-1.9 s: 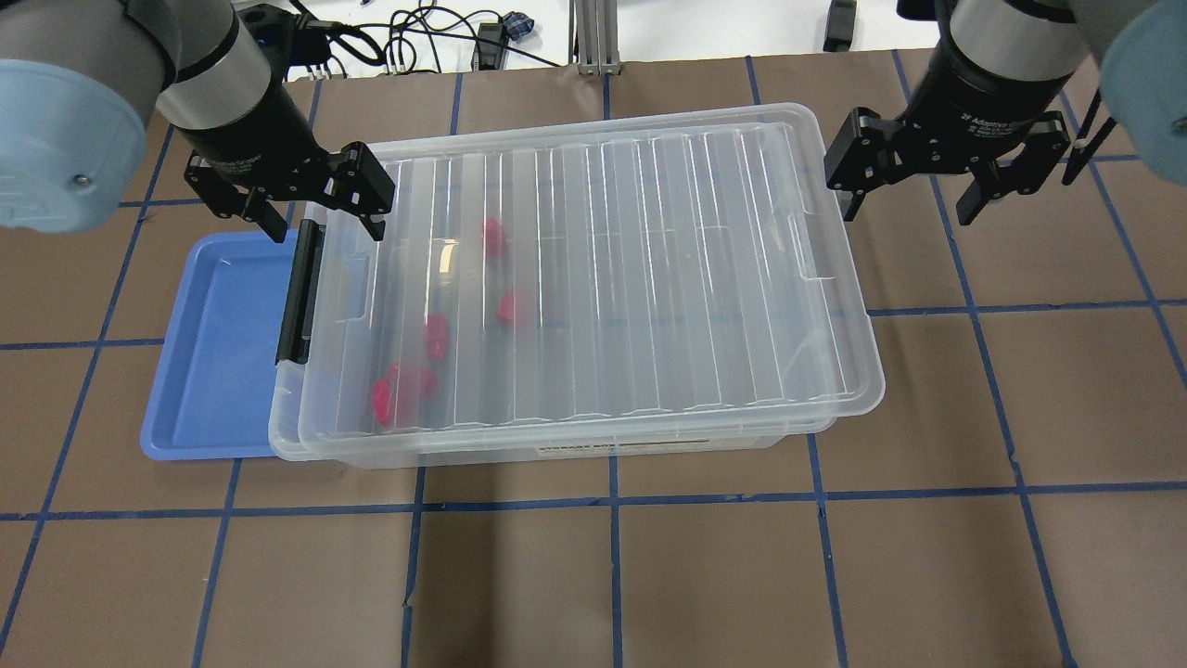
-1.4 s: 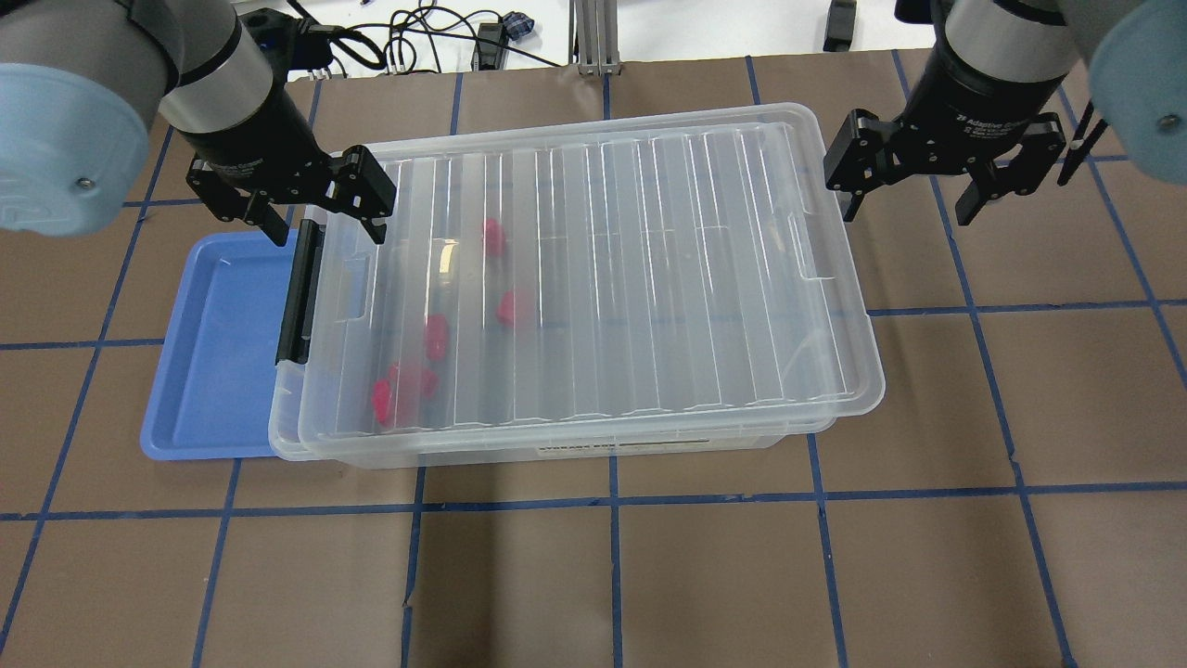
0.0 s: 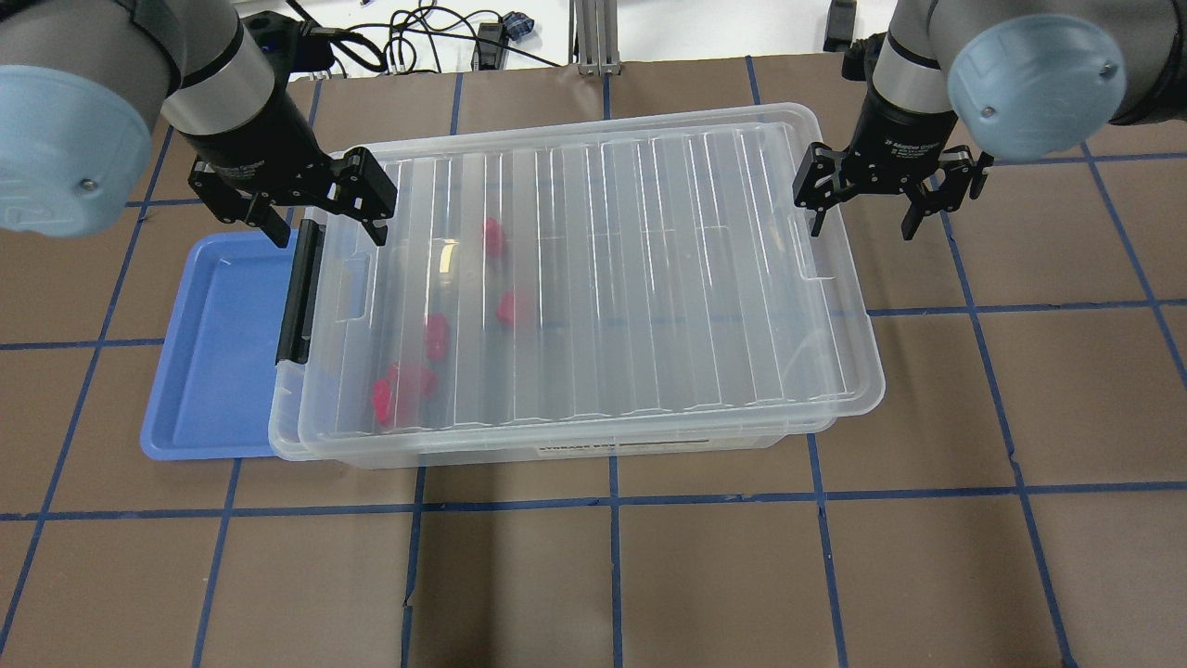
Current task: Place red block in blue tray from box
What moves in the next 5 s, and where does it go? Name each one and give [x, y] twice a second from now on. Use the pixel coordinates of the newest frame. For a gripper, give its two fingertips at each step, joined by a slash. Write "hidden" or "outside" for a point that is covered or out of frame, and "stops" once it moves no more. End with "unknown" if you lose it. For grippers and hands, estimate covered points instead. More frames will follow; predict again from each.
clear plastic lid: [582, 275] [582, 275] [582, 275] [582, 275] [582, 275] [589, 275] [605, 274] [649, 270] [691, 267] [722, 266] [746, 265]
robot's left gripper: [291, 241]/[380, 238] [291, 241]/[381, 238] [292, 241]/[381, 238] [293, 242]/[381, 239] [288, 235]/[378, 232] [284, 230]/[374, 227] [285, 231]/[375, 228] [284, 232]/[375, 230] [296, 241]/[384, 238] [310, 253]/[396, 250] [358, 260]/[433, 258]
robot's right gripper: [817, 231]/[902, 234] [830, 233]/[911, 234] [833, 231]/[913, 233] [830, 235]/[910, 237] [826, 236]/[905, 239] [830, 238]/[908, 239] [849, 238]/[928, 234] [895, 230]/[976, 228] [940, 226]/[1021, 222] [973, 227]/[1055, 222] [997, 227]/[1078, 220]

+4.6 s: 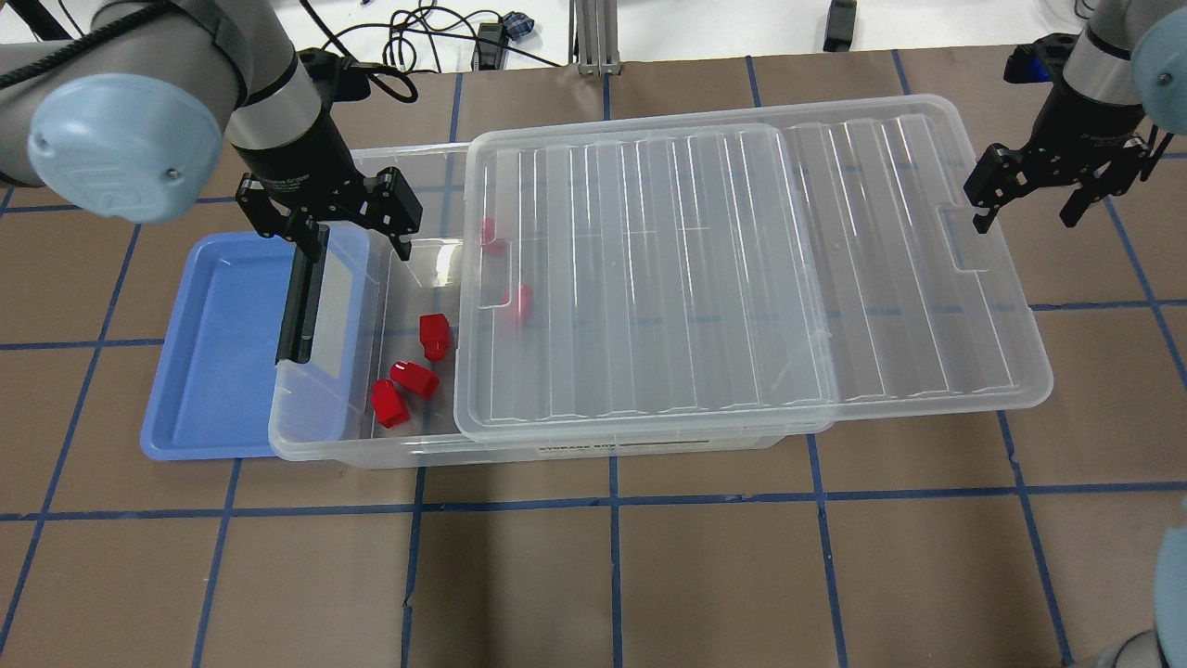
clear plastic lid: [731, 265] [750, 265] [763, 263] [775, 262] stops
red block: [434, 336] [434, 336] [434, 336] [434, 336] [434, 336] [434, 335] [431, 328] [428, 322] [416, 301] [367, 266] [265, 253]
robot's left gripper: [320, 256]/[403, 253] [370, 261]/[443, 260] [387, 270]/[456, 269] [390, 284]/[458, 283] [395, 301]/[459, 299] [400, 312]/[463, 310] [407, 338]/[468, 334] [426, 327]/[450, 325] [415, 302]/[440, 300] [375, 258]/[403, 255] [266, 250]/[294, 246]
robot's right gripper: [981, 227]/[1062, 221] [1001, 226]/[1081, 219] [1015, 227]/[1095, 220] [1025, 227]/[1106, 220] [1030, 223]/[1111, 216] [1055, 191]/[1143, 182] [1089, 163]/outside [1067, 170]/[1170, 166] [1050, 176]/[1152, 172] [1048, 178]/[1149, 175] [1052, 186]/[1150, 182]

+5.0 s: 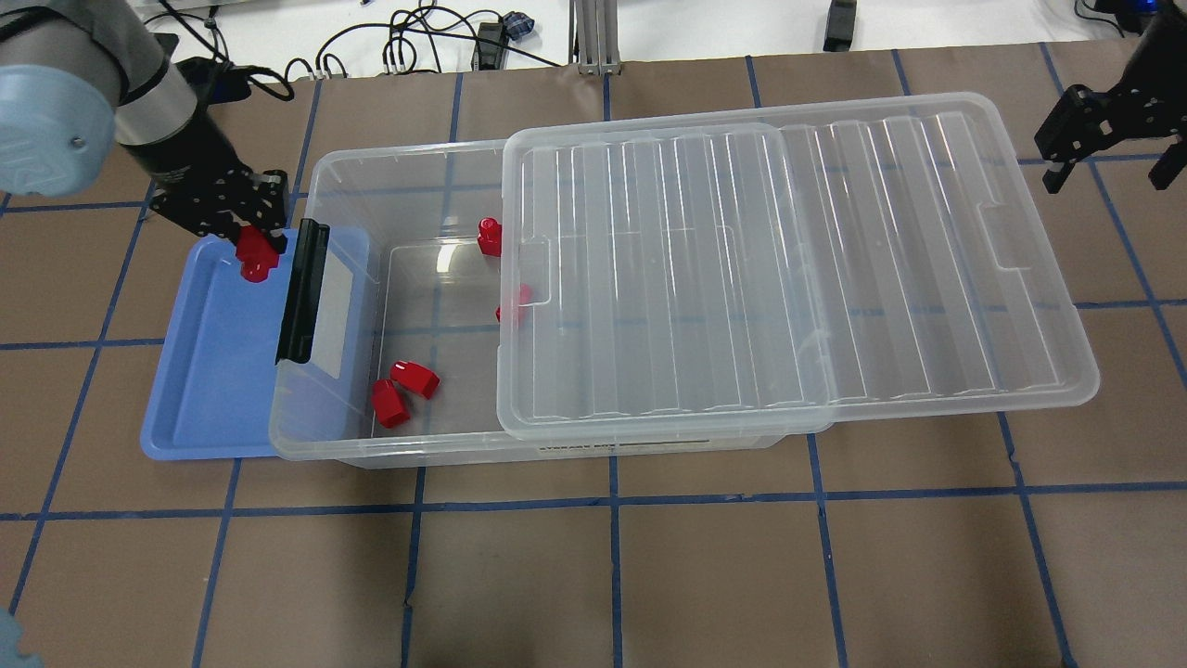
clear plastic lid: [777, 262] [777, 262] [776, 262] [766, 262] [756, 263] [734, 264] [691, 267] [638, 271] [599, 274] [585, 275] [582, 275]
red block: [256, 252] [212, 297] [233, 334] [244, 337] [255, 340] stops
robot's left gripper: [256, 252]/[283, 249] [215, 295]/[239, 294] [233, 328]/[257, 327] [179, 295]/[243, 293] [171, 225]/[252, 222] [230, 210]/[324, 213] [242, 214]/[336, 219] stops
robot's right gripper: [1054, 187]/[1153, 184] [1089, 199]/[1182, 197] [1069, 211]/[1156, 210] [1055, 220]/[1140, 221] [1040, 232]/[1125, 236] [1006, 229]/[1090, 232] [960, 225]/[1045, 231] [905, 225]/[989, 232] [864, 228]/[947, 234] [852, 229]/[935, 234] [851, 229]/[934, 234]

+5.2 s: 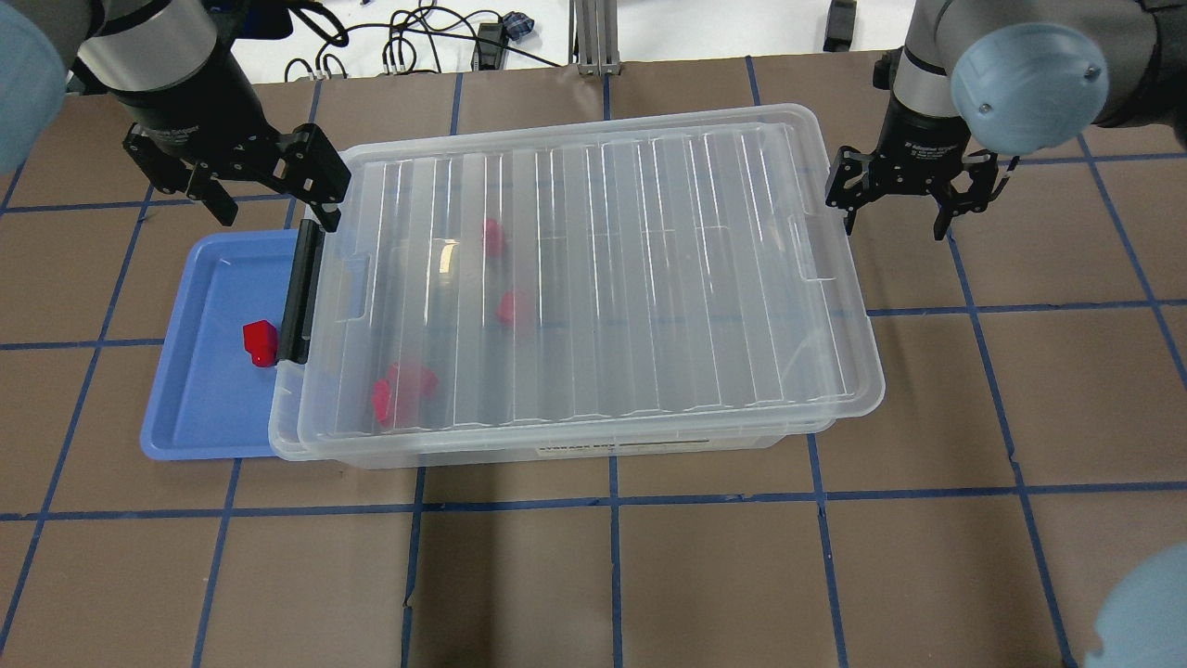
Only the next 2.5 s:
robot's right gripper: [851, 229]/[933, 234] [849, 229]/[932, 234] [865, 204]/[953, 209] [890, 179]/[990, 186] [854, 210]/[958, 217] [852, 227]/[957, 230]

